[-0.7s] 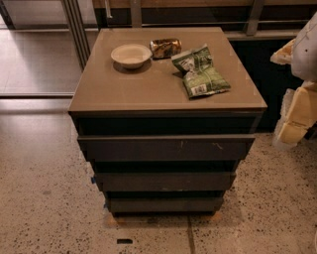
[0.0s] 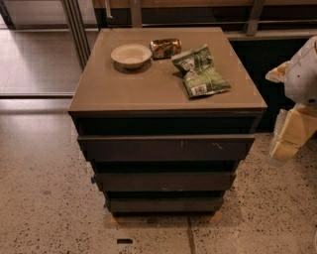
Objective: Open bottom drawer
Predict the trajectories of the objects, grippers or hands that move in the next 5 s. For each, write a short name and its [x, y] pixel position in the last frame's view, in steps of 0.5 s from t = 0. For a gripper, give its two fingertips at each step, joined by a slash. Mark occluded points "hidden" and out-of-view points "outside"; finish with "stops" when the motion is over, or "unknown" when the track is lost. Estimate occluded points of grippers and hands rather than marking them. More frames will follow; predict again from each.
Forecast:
robot gripper with yellow fingers: [266, 77]/[272, 164] [255, 104]/[261, 185] [243, 132]/[249, 207] [233, 158]/[239, 227] [216, 172]/[220, 234] [204, 180]/[206, 232] [199, 185]/[201, 234] [198, 190]/[200, 238] [197, 196]/[200, 245] [194, 201]/[197, 248] [191, 204]/[195, 250]

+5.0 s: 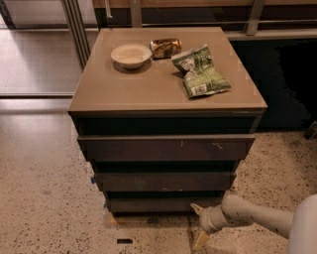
dark gray drawer: [165, 204] [165, 204] [165, 204] [165, 204] [165, 204] [165, 204] [165, 204] [165, 205] [165, 206] [164, 208] [164, 213]
robot gripper with yellow fingers: [191, 204]/[195, 250] [190, 201]/[194, 247] [189, 198]/[194, 242] [187, 195]/[192, 238] [188, 193]/[191, 233] [189, 193]/[191, 230] [191, 193]/[192, 230] [191, 194]/[192, 231] [191, 195]/[193, 233] [192, 197]/[195, 236] [194, 203]/[197, 242]

